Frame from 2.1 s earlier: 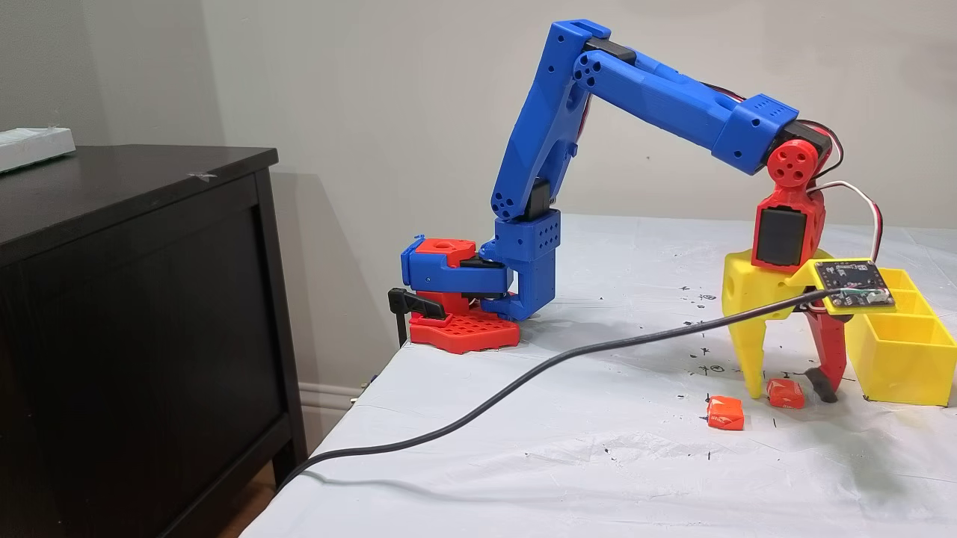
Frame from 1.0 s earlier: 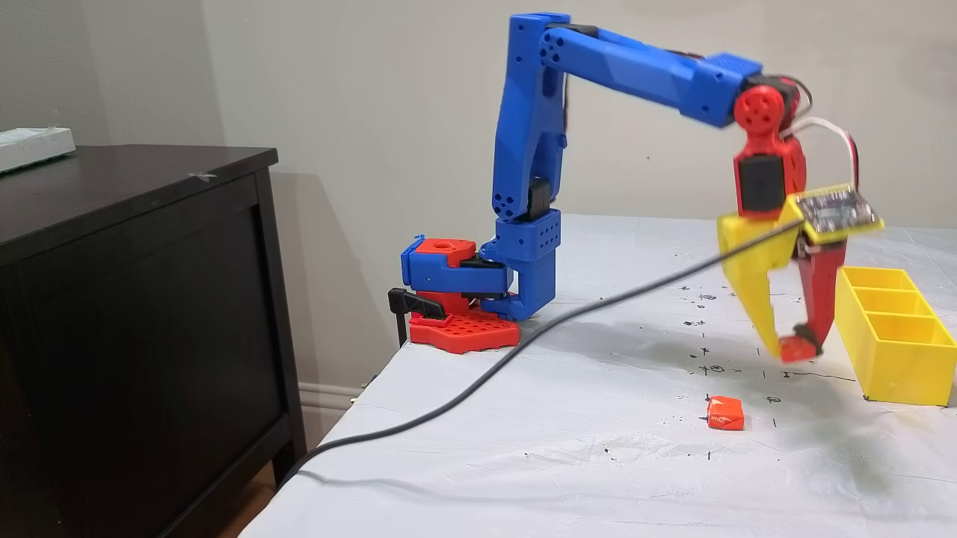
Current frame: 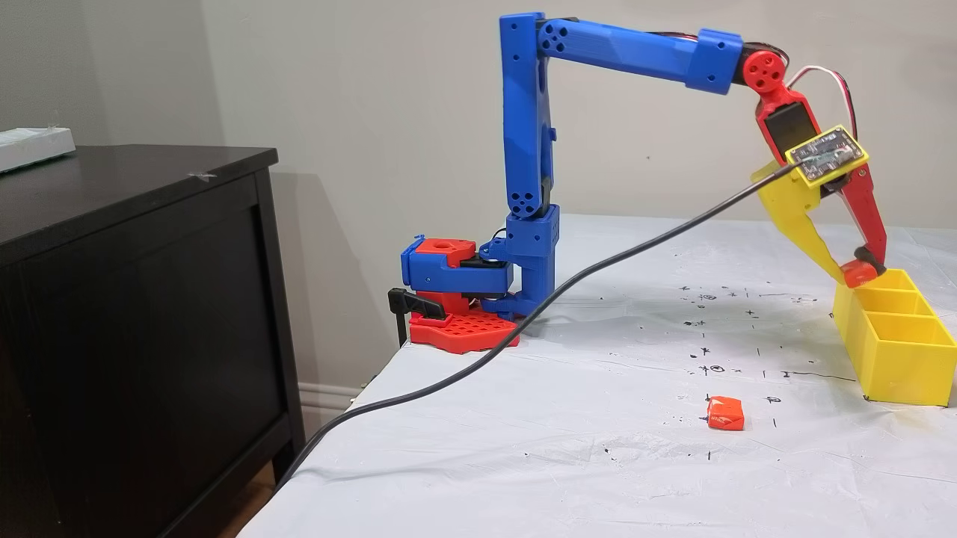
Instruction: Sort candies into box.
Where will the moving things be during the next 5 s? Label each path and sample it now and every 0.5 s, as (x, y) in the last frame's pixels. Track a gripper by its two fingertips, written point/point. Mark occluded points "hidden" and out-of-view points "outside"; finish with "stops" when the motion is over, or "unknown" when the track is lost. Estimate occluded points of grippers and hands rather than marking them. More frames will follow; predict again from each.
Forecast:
yellow and red gripper: (843, 284)/(878, 273) (860, 291)/(894, 281) (850, 286)/(875, 278) (833, 277)/(848, 273) (786, 309)/(804, 308) (746, 346)/(785, 345) (713, 379)/(776, 376) (705, 396)/(806, 382) (691, 409)/(785, 402) (697, 418)/(769, 413) (709, 426)/(755, 421)

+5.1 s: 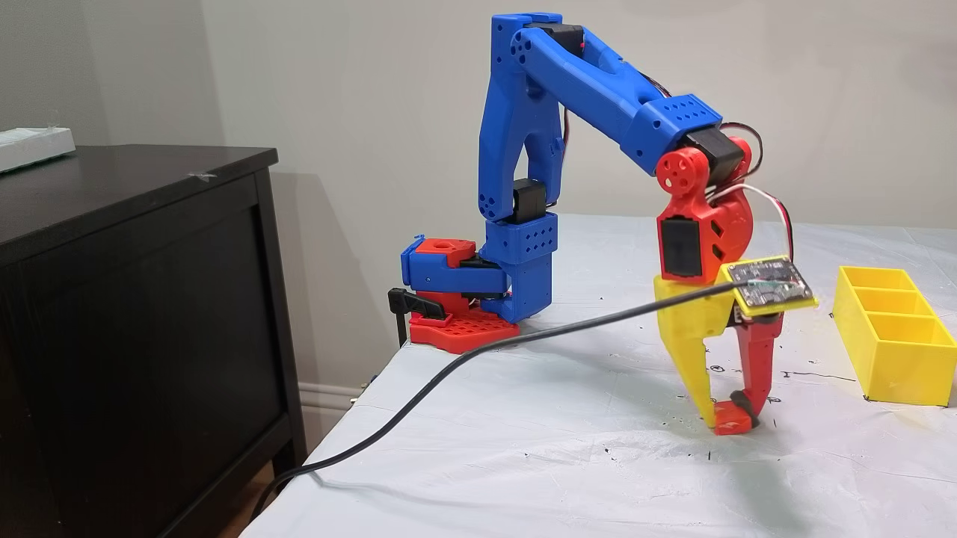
orange wrapped candy: (731, 417) (810, 316) (871, 261) (885, 284) (897, 297) (909, 311) hidden hidden hidden hidden hidden
yellow and red gripper: (712, 427)/(752, 423) (794, 329)/(832, 317) (857, 275)/(895, 260) (869, 300)/(909, 285) (878, 313)/(922, 300) (881, 321)/(933, 312) (881, 321)/(956, 288) (841, 297)/(851, 294) (752, 273)/(760, 269) (727, 287)/(734, 282) (707, 297)/(713, 293)

